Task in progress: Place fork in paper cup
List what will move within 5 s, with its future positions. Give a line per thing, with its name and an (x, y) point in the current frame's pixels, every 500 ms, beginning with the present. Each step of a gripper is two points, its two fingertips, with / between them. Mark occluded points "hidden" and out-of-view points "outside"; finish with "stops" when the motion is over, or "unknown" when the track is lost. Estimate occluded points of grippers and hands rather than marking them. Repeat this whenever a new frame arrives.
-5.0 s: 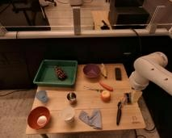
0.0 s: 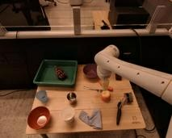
robot's right gripper: (104, 89)/(97, 73) (102, 90)/(96, 74) (100, 91)/(94, 76) (97, 93)/(92, 78) (96, 94)/(91, 80) (95, 95)/(90, 81) (94, 96)/(88, 82) (92, 95)/(87, 84) (91, 93)/(87, 85) (90, 92)/(87, 86) (88, 89)/(88, 88)

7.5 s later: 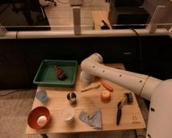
robot's right gripper: (82, 87)/(81, 86) (81, 88)/(80, 87) (87, 90)/(81, 83) (94, 91)/(86, 78) (93, 93)/(85, 79) (93, 94)/(86, 80) (93, 95)/(88, 84) (91, 91)/(89, 88) (90, 89)/(90, 88) (92, 91)/(89, 84) (93, 94)/(87, 80)

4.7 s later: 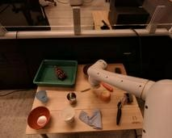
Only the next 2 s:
robot's right gripper: (93, 93)/(88, 82) (93, 94)/(87, 80) (93, 95)/(87, 81) (93, 96)/(87, 82) (92, 93)/(89, 86)

